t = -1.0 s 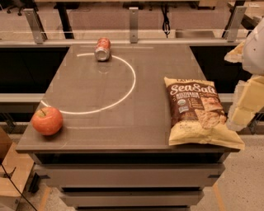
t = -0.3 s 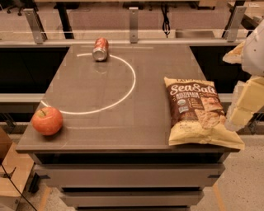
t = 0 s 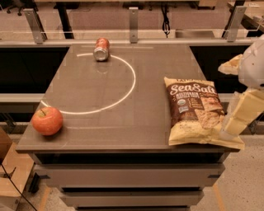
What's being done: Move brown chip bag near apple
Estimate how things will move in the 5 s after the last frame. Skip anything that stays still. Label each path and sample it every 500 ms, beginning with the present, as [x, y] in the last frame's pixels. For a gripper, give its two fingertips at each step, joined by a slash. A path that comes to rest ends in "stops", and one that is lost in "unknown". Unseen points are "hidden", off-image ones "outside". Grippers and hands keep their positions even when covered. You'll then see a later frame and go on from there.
brown chip bag: [199, 112] [199, 112] [199, 112] [200, 111] [199, 105] [189, 99] [168, 97] [157, 99] [134, 103] [111, 108] [93, 111]
robot gripper: [219, 69]/[224, 136] [212, 81]/[213, 144] [208, 88]/[205, 145] [205, 95]/[201, 134] [201, 96]/[198, 115] [188, 84]/[186, 97] [167, 76]/[166, 87] [157, 77]/[157, 88] [135, 81]/[134, 91] [109, 88]/[108, 98] [90, 95]/[87, 106]

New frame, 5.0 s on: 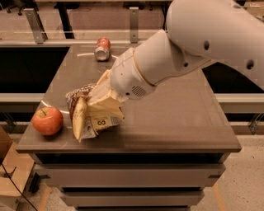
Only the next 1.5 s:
robot gripper: [90, 95]/[87, 106] [88, 98]/[86, 109] [90, 85]/[90, 126] [93, 71]/[93, 142]

